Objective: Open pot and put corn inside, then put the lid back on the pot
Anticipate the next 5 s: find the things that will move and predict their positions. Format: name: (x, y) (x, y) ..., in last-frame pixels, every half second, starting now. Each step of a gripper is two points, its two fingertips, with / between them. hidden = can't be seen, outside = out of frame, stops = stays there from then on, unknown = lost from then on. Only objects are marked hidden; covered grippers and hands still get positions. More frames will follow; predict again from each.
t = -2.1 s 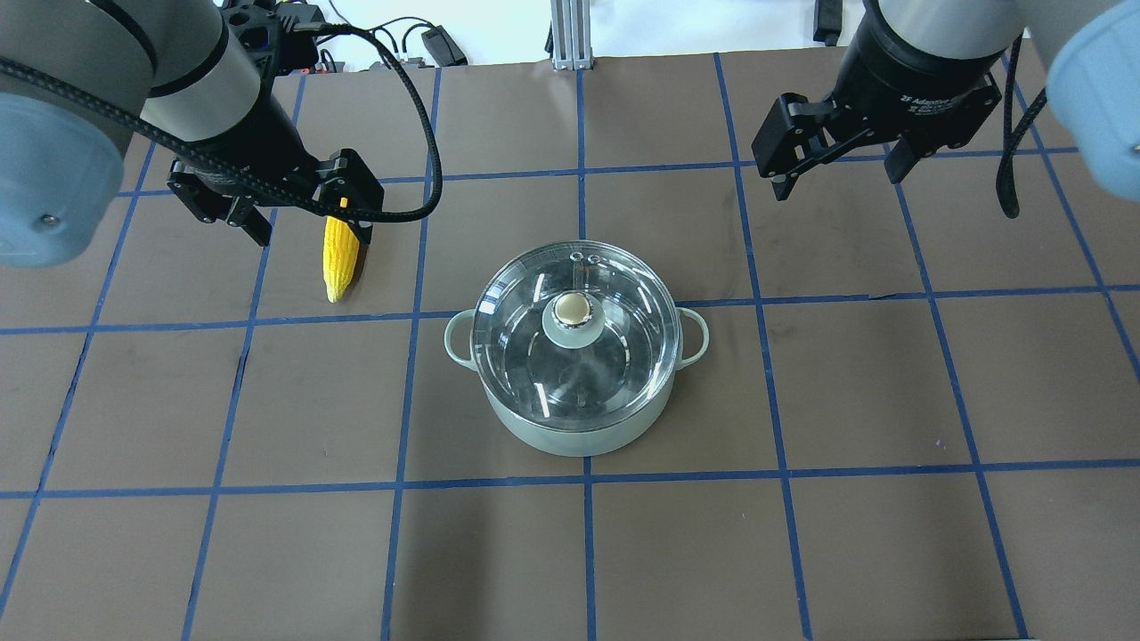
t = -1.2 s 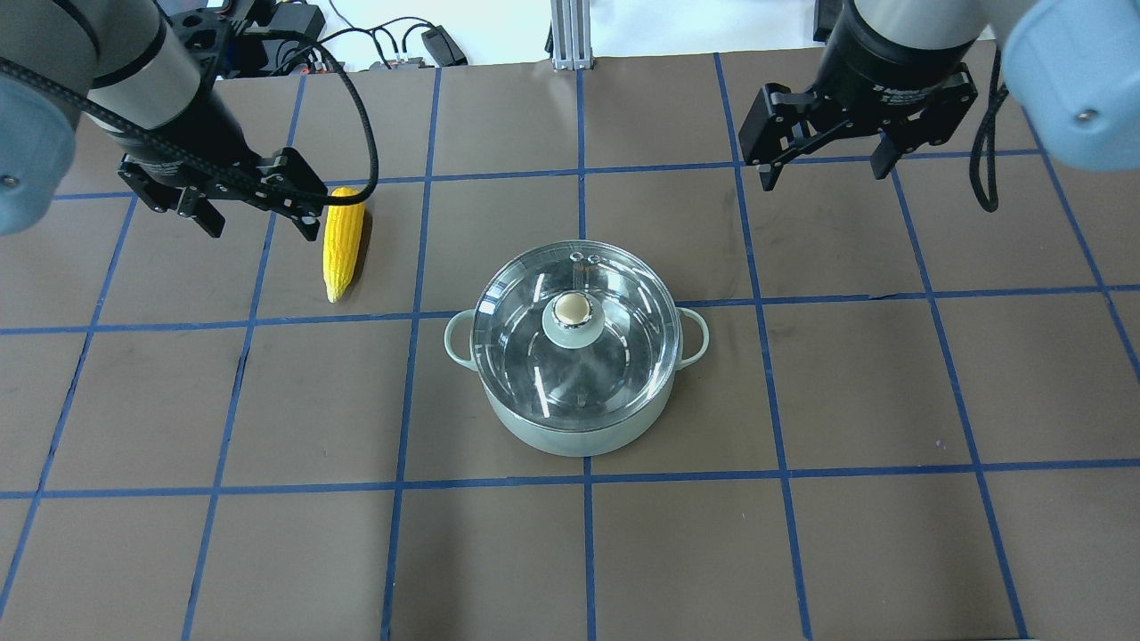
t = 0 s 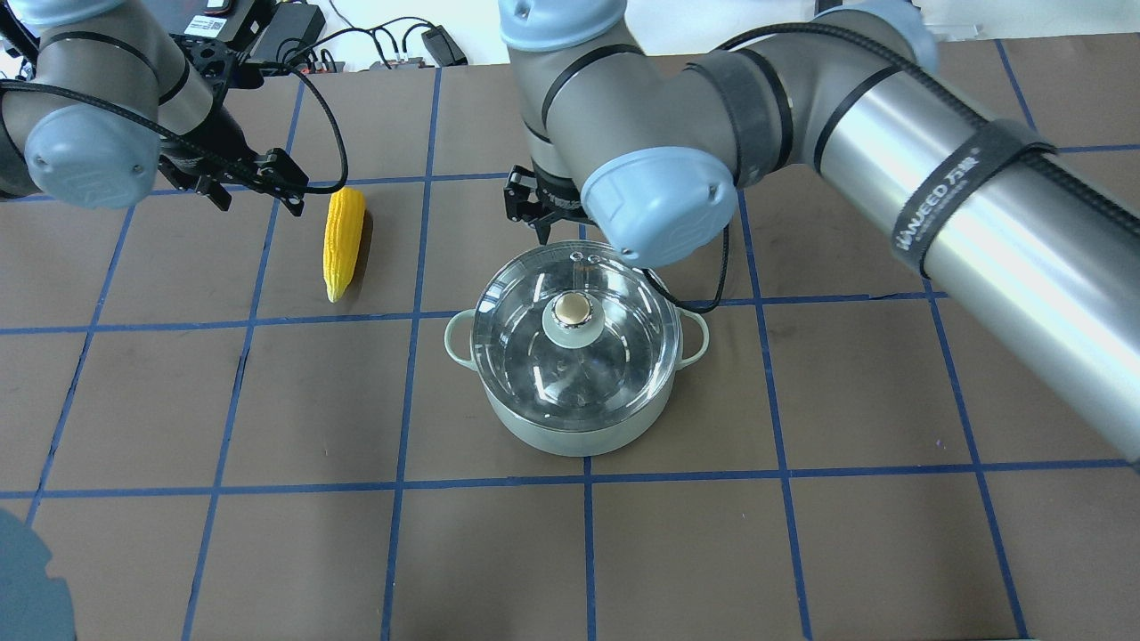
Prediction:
yellow corn cob: (342, 242) (342, 242) (342, 242) (342, 242) (337, 242) (328, 240) (346, 243) (403, 254) (459, 265) (547, 305) (579, 330)
glass pot lid with knob: (575, 335) (575, 335) (575, 335) (575, 335) (575, 335) (575, 336) (633, 315) (773, 270) (914, 225) (1023, 211) (1039, 215)
robot's left gripper: (249, 210)/(313, 212) (280, 230)/(338, 228) (297, 245)/(353, 238) (312, 252)/(359, 241) (329, 251)/(354, 243) (319, 244)/(342, 237) (316, 243)/(337, 237) (344, 232)/(367, 227) (463, 255)/(488, 248) (548, 296)/(574, 289) (569, 331)/(594, 325)
robot's right gripper: (538, 272)/(612, 290) (538, 296)/(610, 314) (544, 301)/(607, 316) (549, 304)/(611, 313) (552, 310)/(612, 315) (560, 320)/(601, 321) (575, 285)/(618, 285) (713, 207)/(763, 199) (945, 166)/(1001, 150) (1043, 171)/(1097, 158) (1037, 174)/(1094, 164)

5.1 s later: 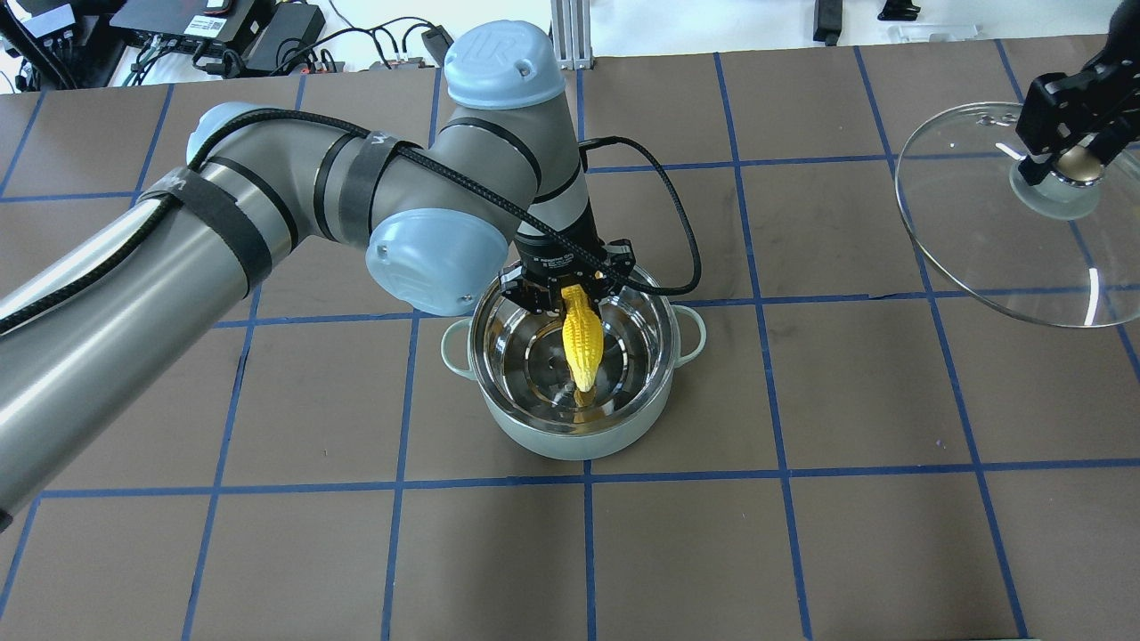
glass pot lid with knob: (1038, 215) (1028, 215) (1028, 215) (996, 217) (907, 220) (744, 256) (616, 303) (579, 321) (572, 327) stops
robot's left gripper: (568, 335)/(593, 329) (569, 344)/(593, 338) (558, 347)/(605, 336) (528, 343)/(603, 326) (444, 256)/(528, 253) (311, 174)/(401, 173) (248, 151)/(345, 145) (217, 185)/(315, 174) (229, 213)/(325, 202) stops
robot's right gripper: (1035, 174)/(1092, 164) (1030, 174)/(1087, 165) (1029, 174)/(1086, 165) (1020, 174)/(1078, 165) (913, 181)/(969, 174) (730, 215)/(781, 208) (599, 267)/(645, 264) (553, 301)/(596, 299) (545, 312)/(588, 310) stops

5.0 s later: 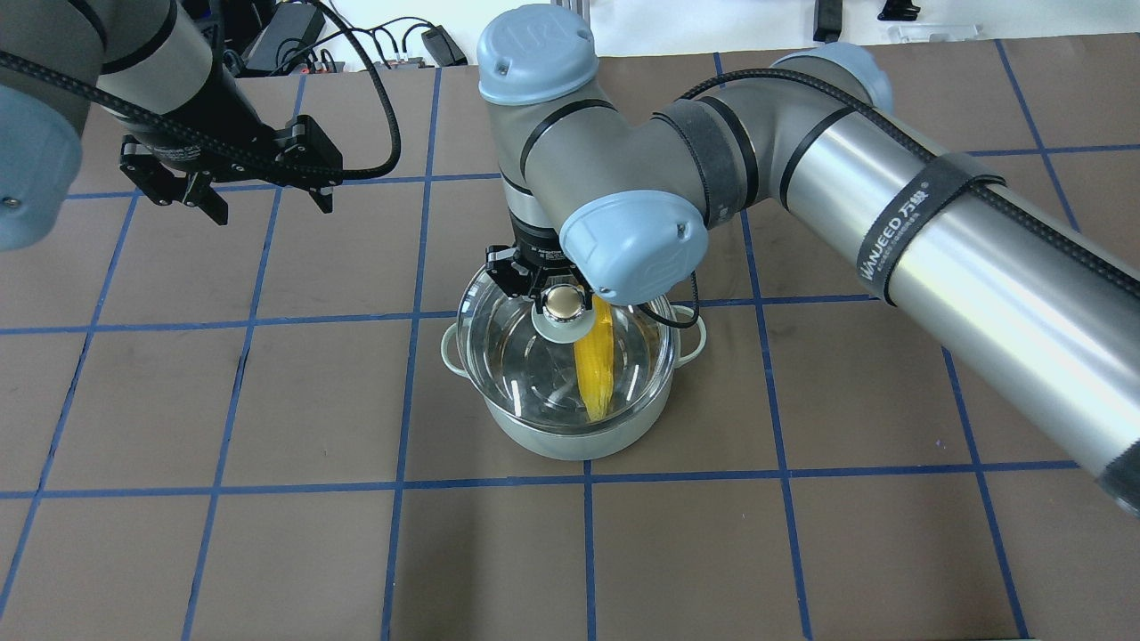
robot's right gripper: (549, 311)/(591, 307) (553, 311)/(594, 307) (555, 315)/(597, 311) (557, 314)/(598, 310) (558, 314)/(599, 310) (559, 313)/(600, 309) (557, 313)/(603, 309) (557, 295)/(615, 290) (641, 200)/(728, 186) (783, 170)/(884, 146) (792, 171)/(893, 147)

